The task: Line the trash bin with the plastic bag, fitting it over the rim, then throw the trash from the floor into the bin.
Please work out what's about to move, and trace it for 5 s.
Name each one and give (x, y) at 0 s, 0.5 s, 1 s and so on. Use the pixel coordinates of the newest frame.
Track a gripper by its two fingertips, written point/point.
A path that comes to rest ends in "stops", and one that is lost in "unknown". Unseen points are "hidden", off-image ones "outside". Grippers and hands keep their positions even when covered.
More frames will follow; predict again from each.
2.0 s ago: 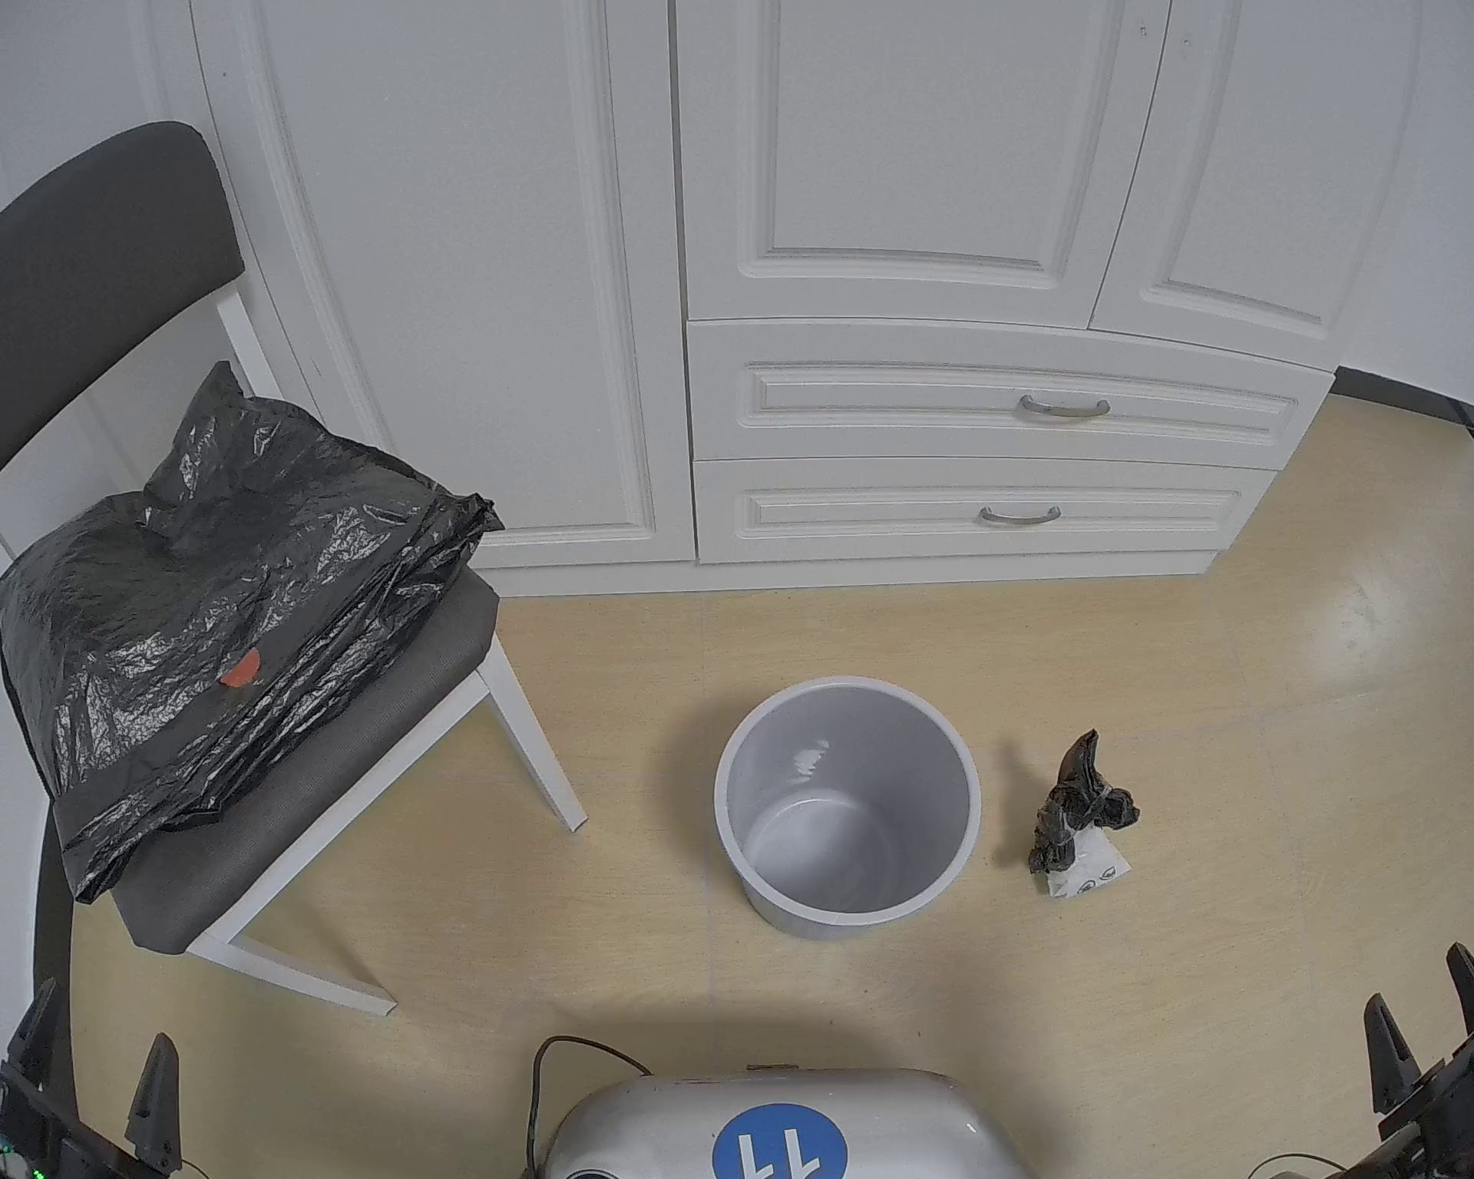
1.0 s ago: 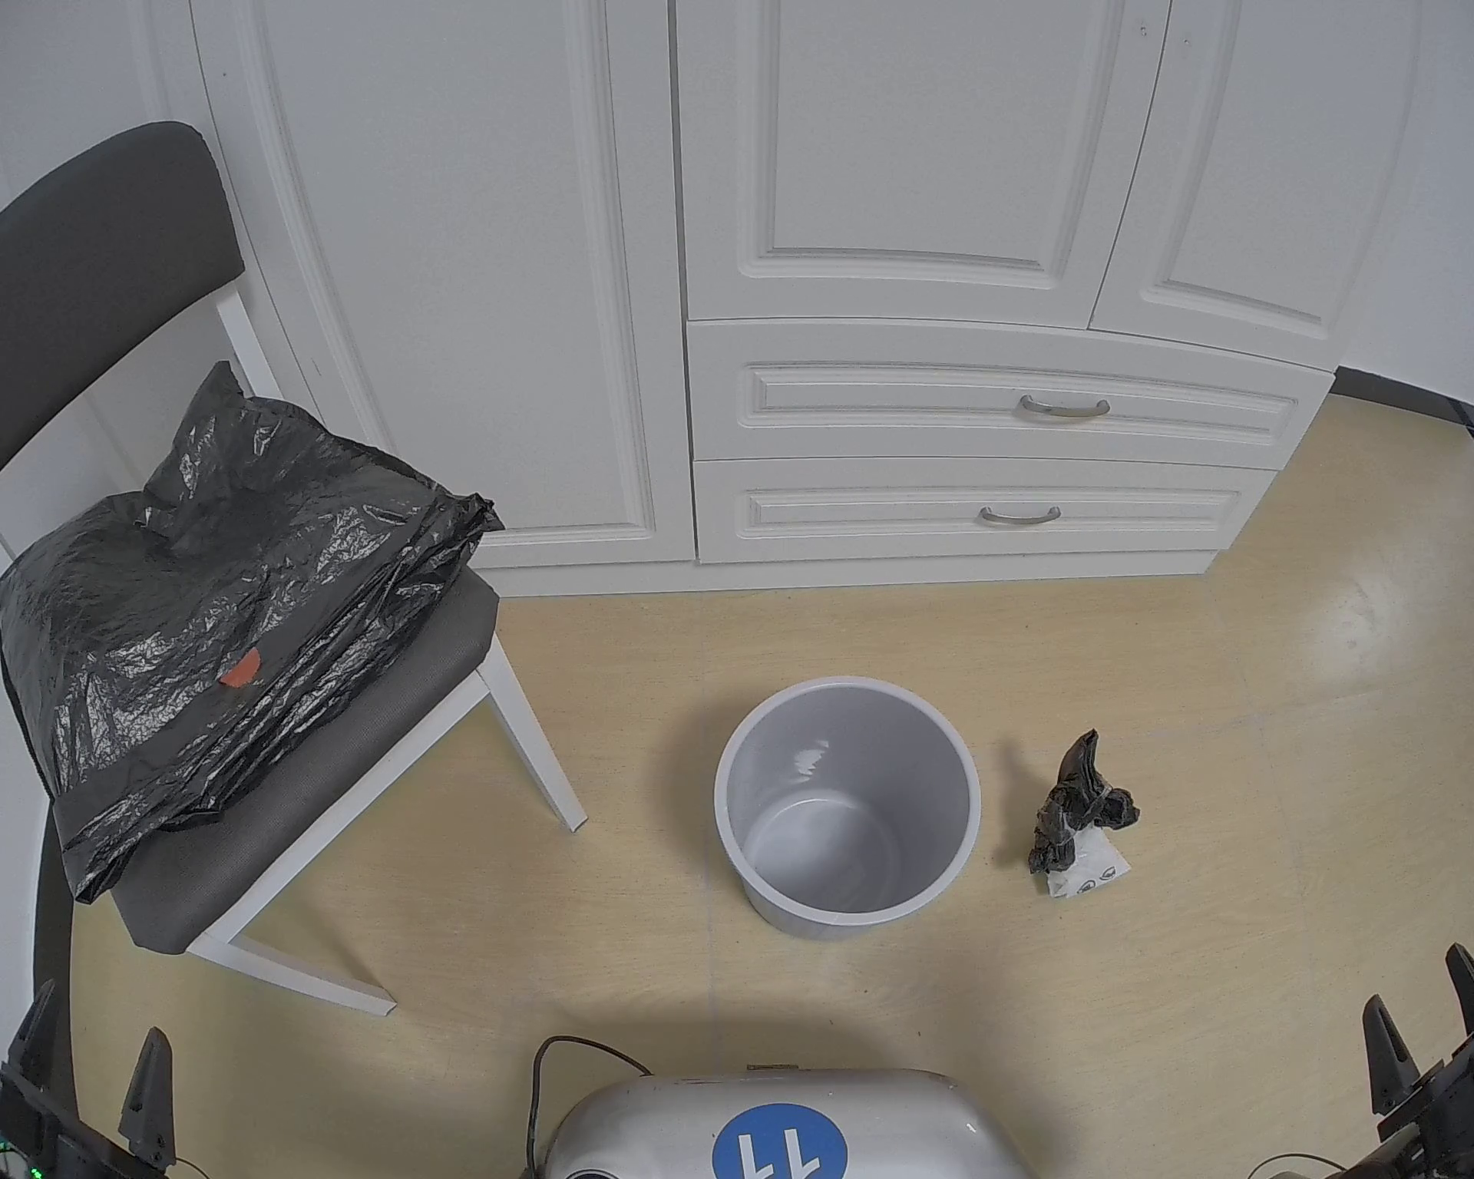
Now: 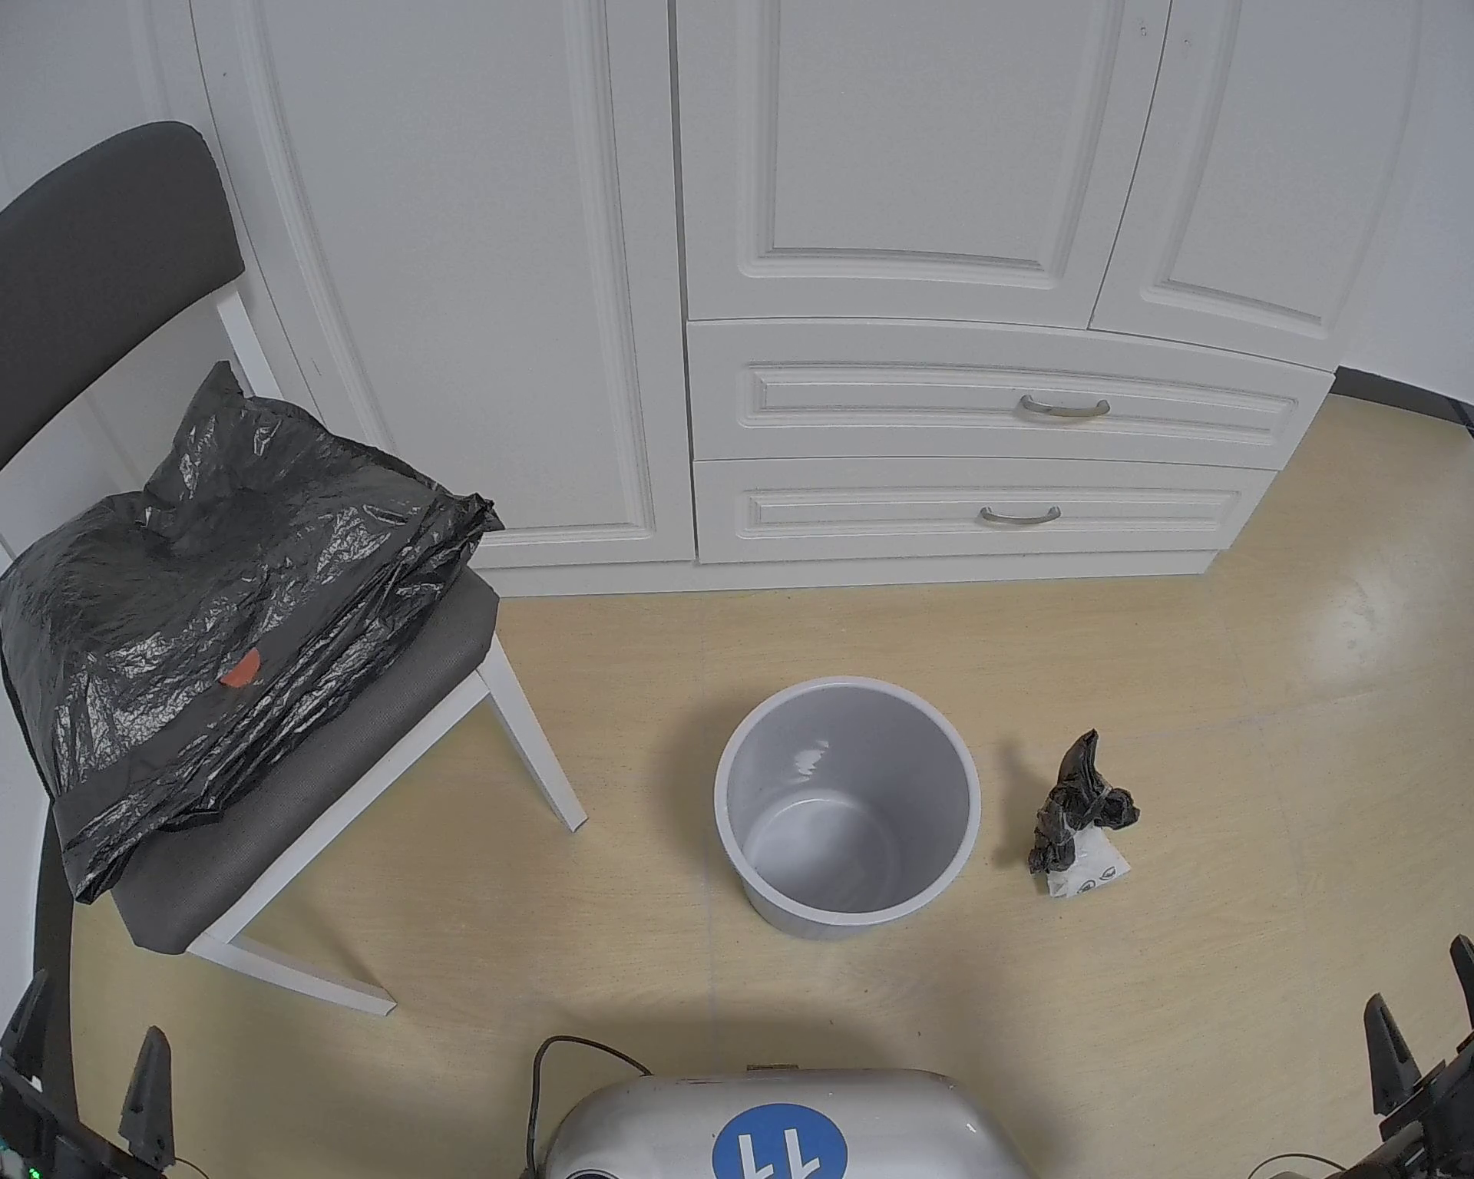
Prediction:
robot's left gripper: (55, 983)/(162, 1037) outside/(33, 951) outside/(78, 793) outside/(93, 875) (20, 869)/(132, 922) outside/(101, 841) (1, 799)/(94, 836) (31, 819)/(128, 866) (22, 821)/(117, 865) stops
robot's right gripper: (1372, 1002)/(1453, 946) outside (1431, 699)/outside (1316, 689)/(1395, 690) (1290, 677)/(1373, 682) (1277, 690)/(1361, 691) (1245, 724)/(1333, 715) (1241, 737)/(1331, 724) stops

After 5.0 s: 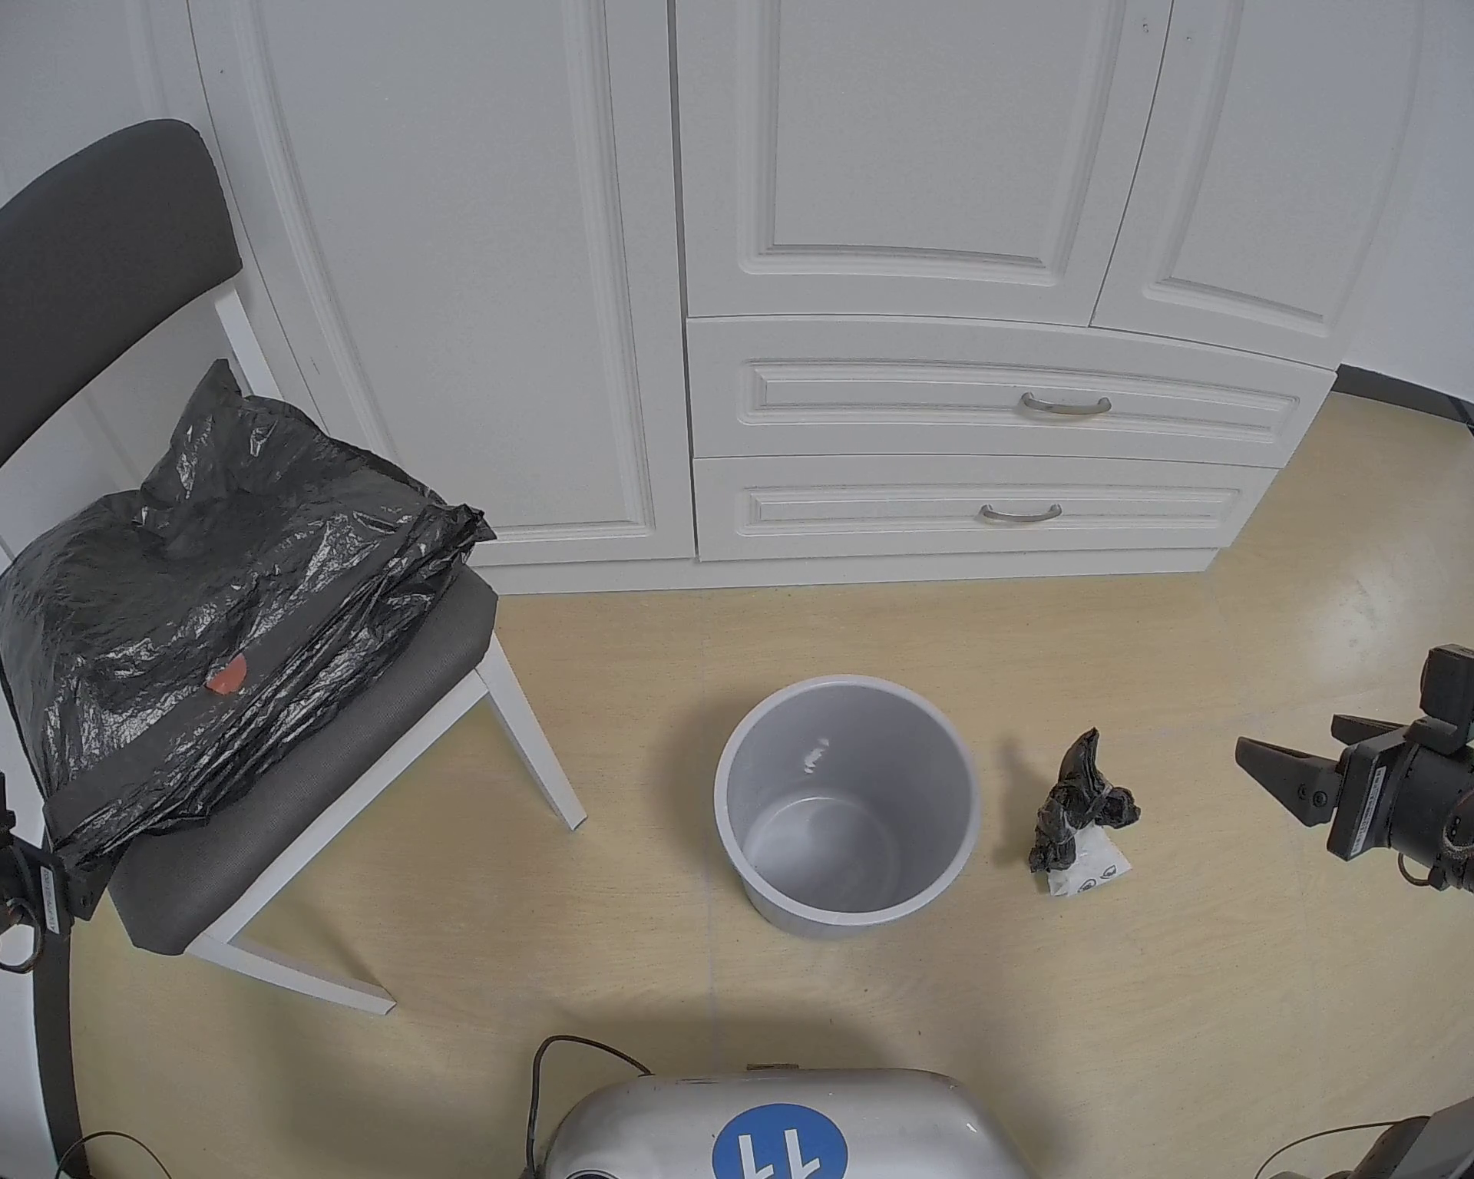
black plastic trash bag: (219, 615) (220, 603) (221, 595) (214, 596) (204, 595) (199, 593) (201, 597) (201, 598) (196, 584) stops
robot's left gripper: (15, 826)/(106, 869) outside/(80, 810) (20, 774)/(109, 804) (10, 782)/(96, 810) outside/(61, 798) outside/(45, 761) (2, 792)/(79, 804) (8, 798)/(84, 812) outside/(38, 715) outside/(38, 700) (9, 707)/(15, 706)
robot's right gripper: (1244, 746)/(1334, 724) (1218, 783)/(1314, 718) (1234, 786)/(1325, 704) (1232, 797)/(1323, 712) (1234, 798)/(1325, 711) (1233, 802)/(1324, 713) (1233, 809)/(1325, 716) stops

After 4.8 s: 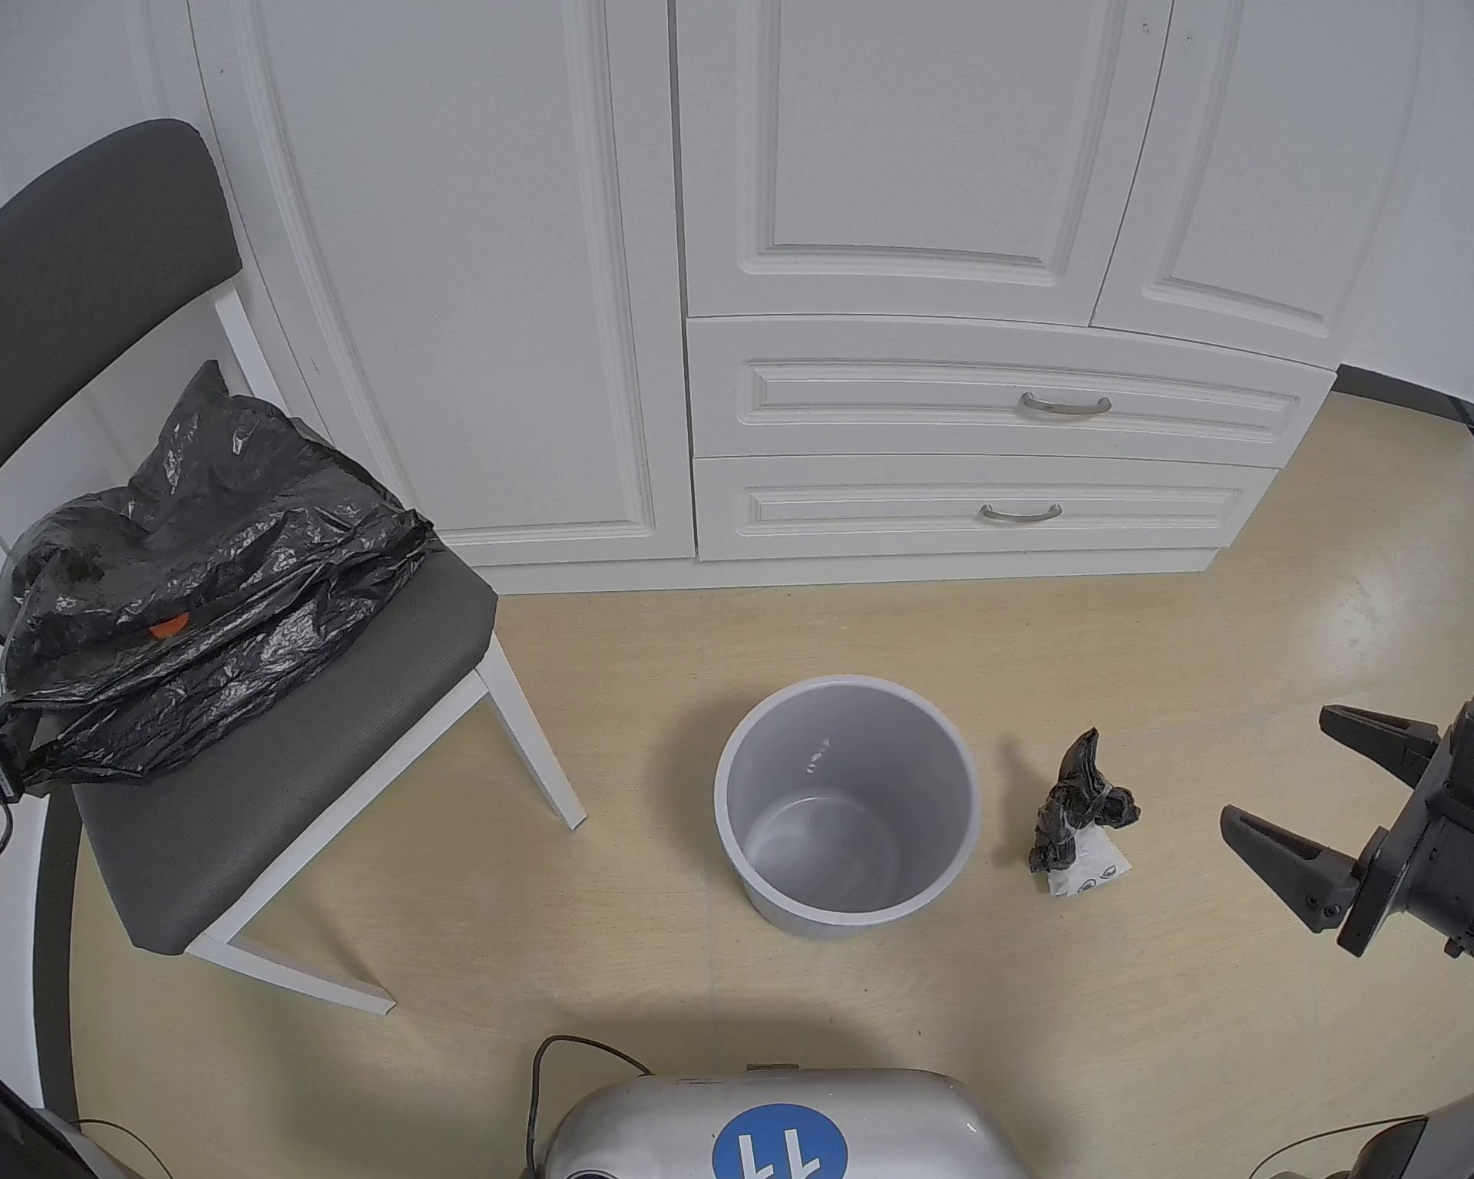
black plastic trash bag: (194, 580) (205, 572) (226, 560) (244, 552) (268, 590) (278, 641) (286, 636) (314, 567) (389, 479) (484, 434) (490, 461)
robot's left gripper: outside/(34, 708) (19, 682)/(23, 682) (71, 625)/(74, 624) (62, 592)/(66, 592) (85, 598)/(89, 599) (36, 561)/(39, 562) (36, 474)/(37, 477) (106, 319)/(110, 316) (317, 172)/(325, 164) (386, 174)/(395, 166) (370, 165)/(379, 157)
robot's right gripper: (1231, 815)/(1324, 719) (1237, 818)/(1331, 715) (1277, 791)/(1368, 687) (1304, 773)/(1392, 676) (1325, 764)/(1411, 669) (1309, 853)/(1397, 733) (1329, 795)/(1409, 682) (1293, 777)/(1373, 673) (1193, 687)/(1290, 628) (995, 623)/(1127, 603) (948, 695)/(1095, 664)

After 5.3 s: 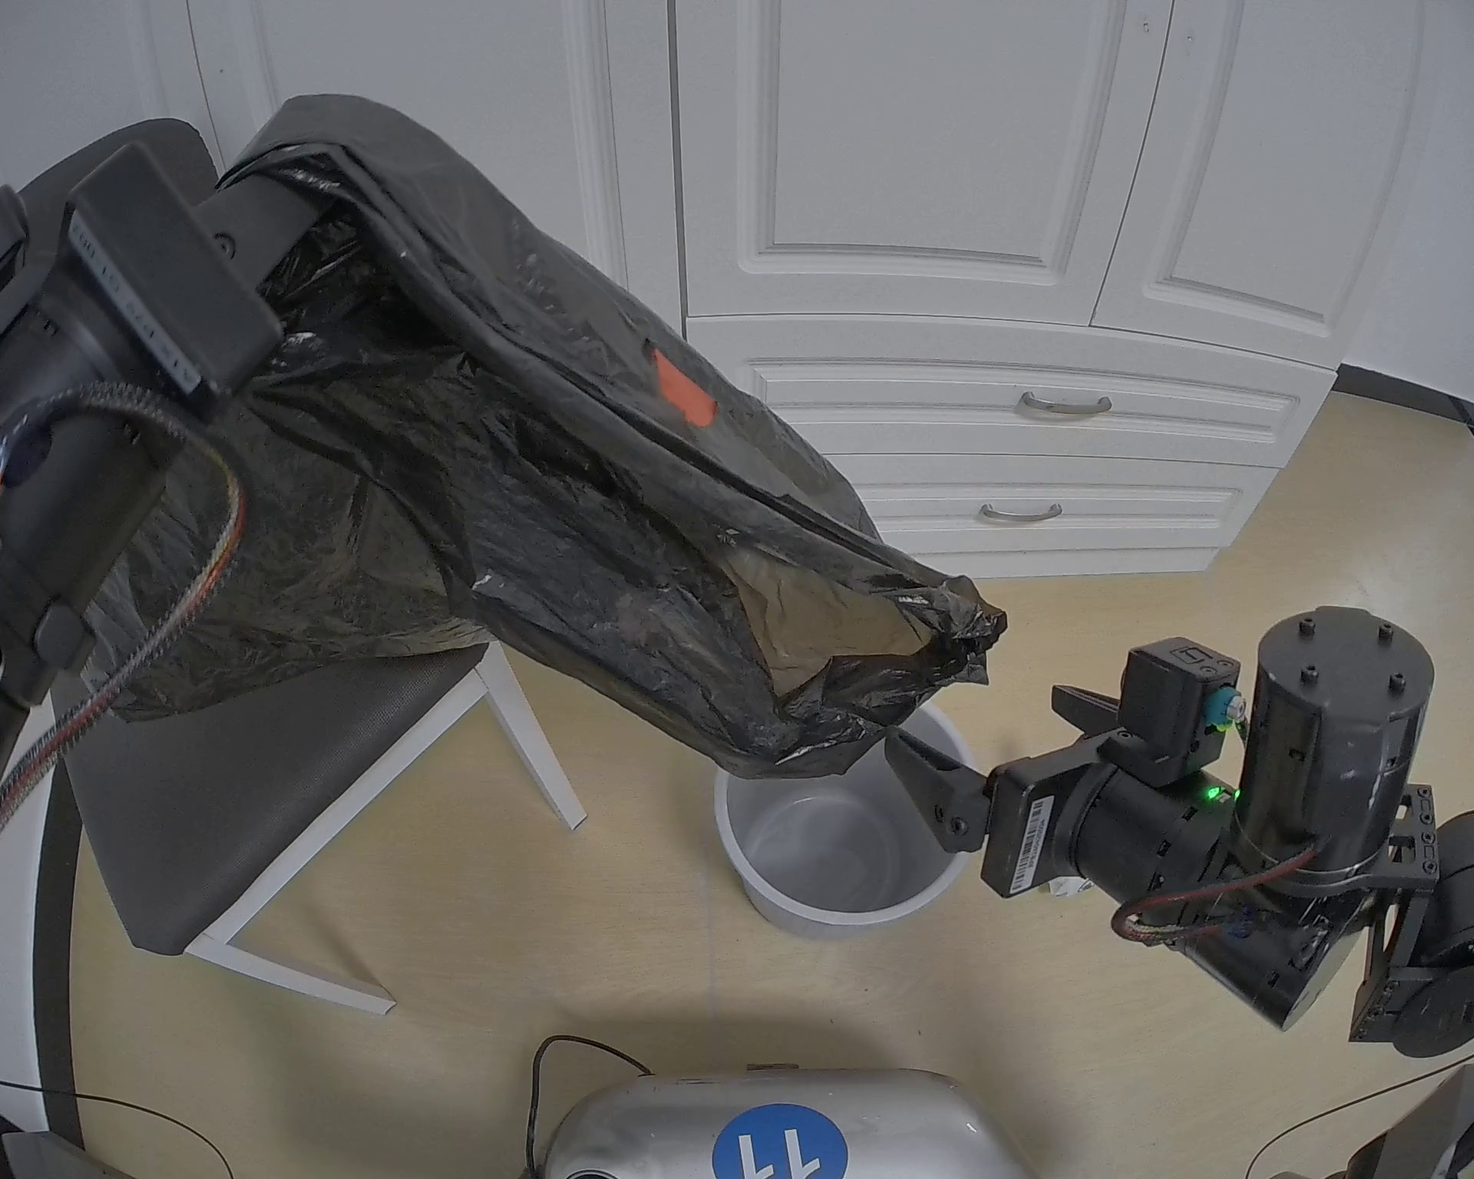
black plastic trash bag: (472, 467) (472, 461) (488, 415) (502, 470) (483, 467) (474, 465) (478, 465) (464, 450) (457, 443) stops
robot's left gripper: (368, 162)/(378, 154) (359, 141)/(369, 132) (335, 125)/(344, 115) (351, 152)/(360, 144) (326, 129)/(335, 120) (349, 140)/(357, 131) (344, 128)/(352, 118) (266, 87)/(272, 76) (249, 84)/(254, 73) stops
robot's right gripper: (898, 735)/(1055, 695) (865, 679)/(1028, 662) (935, 585)/(1081, 591) (999, 563)/(1137, 571) (969, 620)/(1108, 611) (947, 666)/(1081, 640) (905, 641)/(1044, 608) (933, 608)/(1069, 576) (991, 580)/(1116, 554) (962, 605)/(1091, 569) (913, 627)/(1048, 587)

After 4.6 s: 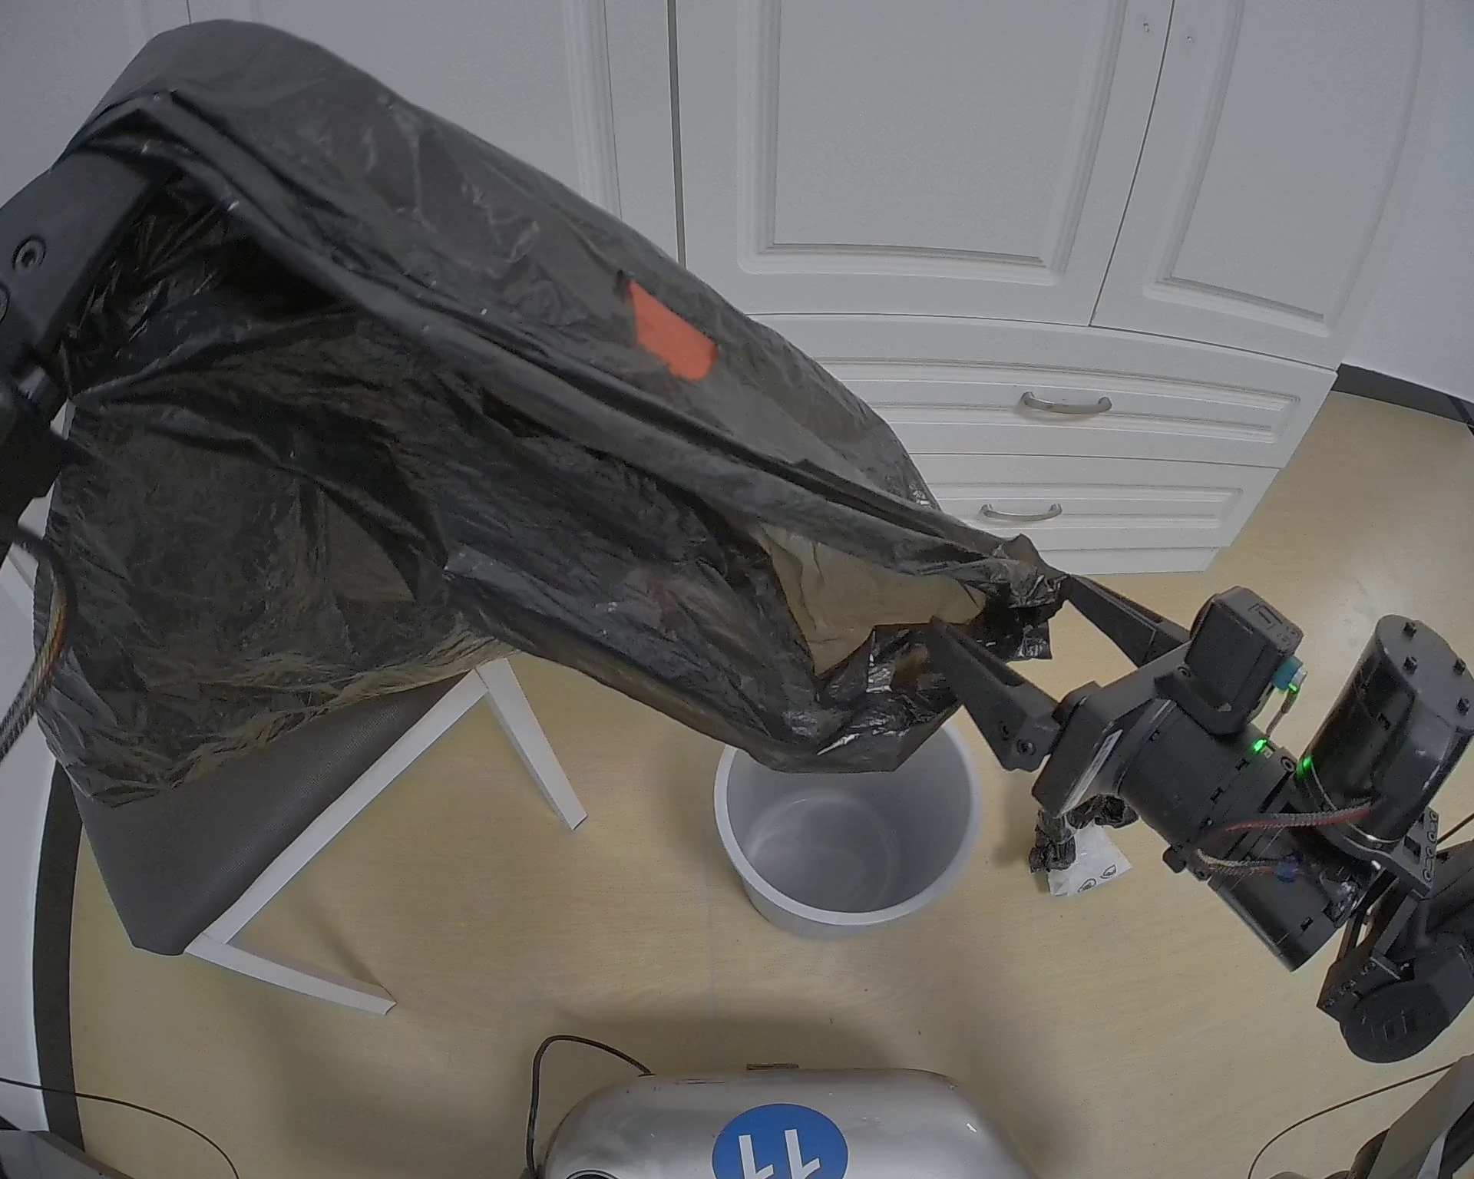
black plastic trash bag: (451, 438) (455, 444) (459, 451) (461, 454) (466, 457) (555, 499) (804, 613) (960, 700) (925, 705) (872, 648) (880, 583)
robot's left gripper: (249, 85)/(254, 74) (255, 87)/(261, 76) (276, 105)/(282, 94) (276, 105)/(283, 94) (283, 110)/(290, 100) (346, 159)/(354, 150) (643, 493)/(658, 494) (683, 755)/(694, 758) (657, 657)/(667, 657) (672, 459)/(681, 455) (657, 421)/(664, 416)
robot's right gripper: (939, 625)/(1071, 584) (914, 618)/(1048, 580) (916, 592)/(1049, 564) (906, 609)/(1040, 578) (966, 588)/(1000, 580) (1026, 546)/(1033, 544) (1175, 469)/(1182, 468) (1242, 445)/(1249, 445) (1224, 554)/(1231, 552) (1188, 531)/(1195, 531) (1156, 476)/(1163, 476)

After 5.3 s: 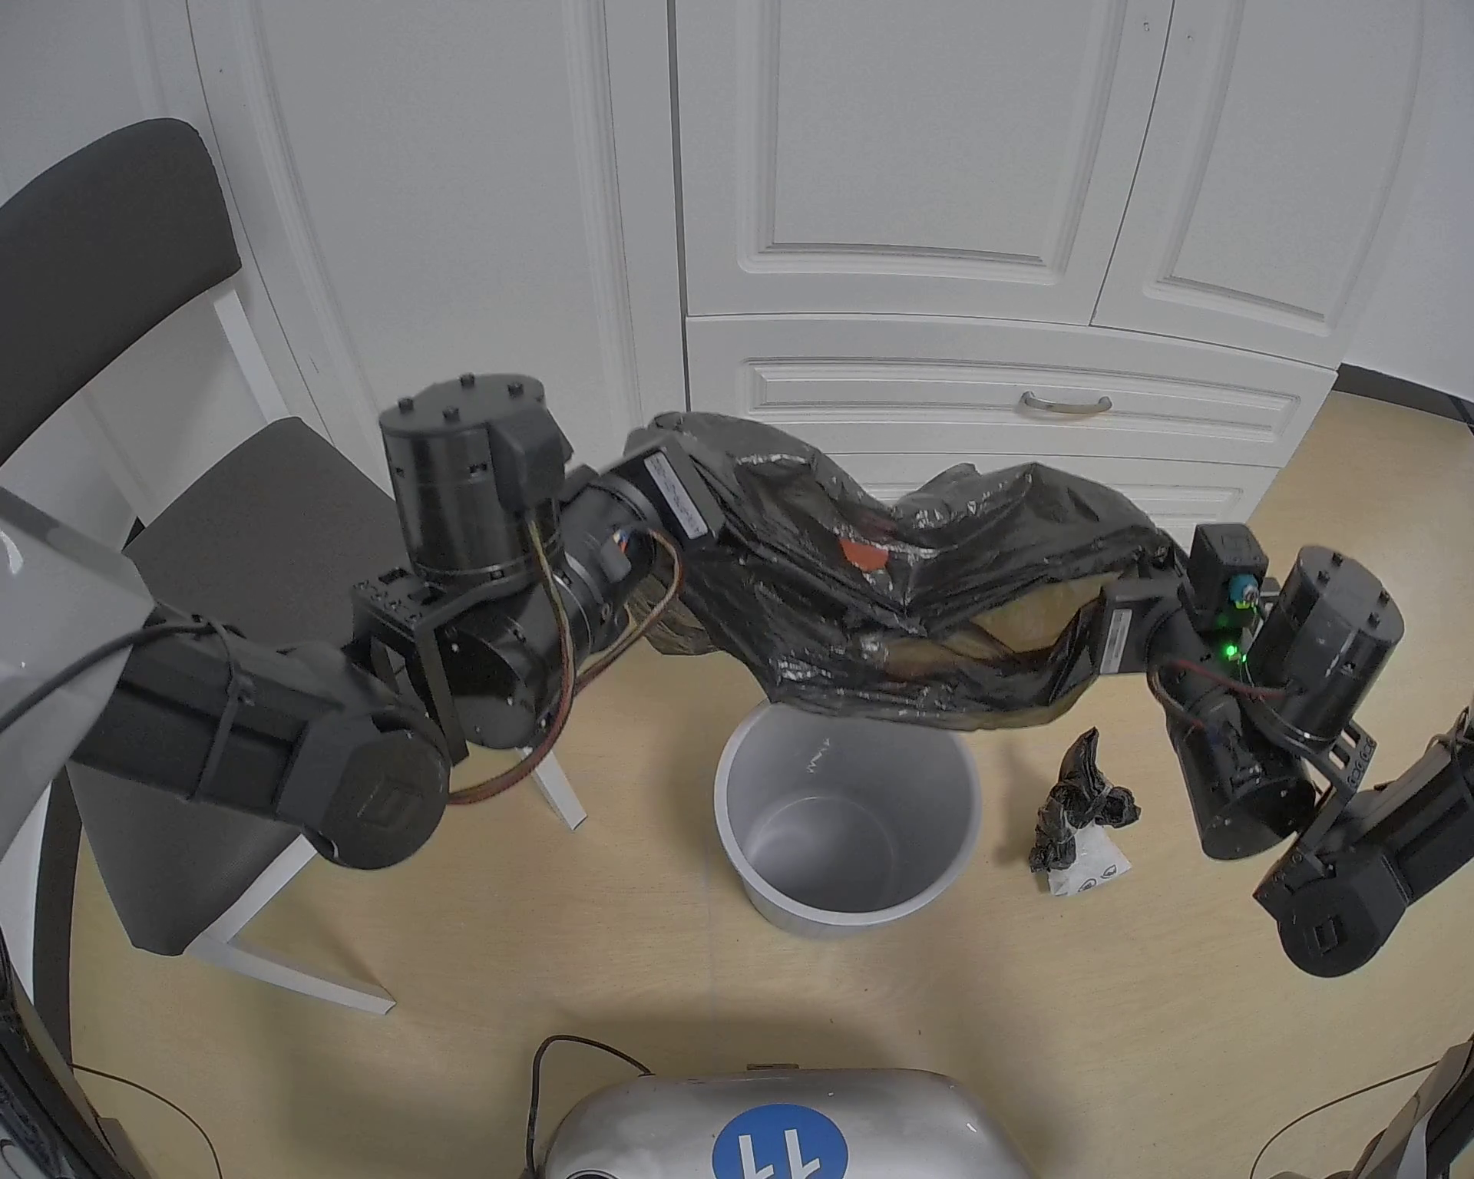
black plastic trash bag: (887, 580) (916, 743) (921, 770) (925, 774) (922, 787) (888, 775) (868, 774) (852, 778) (841, 785) (836, 794) (836, 797)
robot's left gripper: (667, 476)/(674, 473) (688, 748)/(697, 748) (641, 783)/(649, 784) (659, 770)/(667, 771) (750, 773)/(758, 775) (794, 851)/(801, 854) (802, 859)/(812, 862) (757, 899)/(874, 962) (747, 929)/(857, 998) (677, 858)/(796, 927) (655, 925)/(771, 987)
robot's right gripper: (1144, 539)/(1151, 539) (1187, 711)/(1193, 708) (1212, 750)/(1218, 747) (1215, 746)/(1221, 742) (1141, 761)/(1148, 756) (1006, 758)/(1013, 754) (949, 771)/(956, 767) (947, 771)/(954, 768) (945, 774)/(953, 770) (945, 776)/(952, 772) (941, 789)/(948, 785)

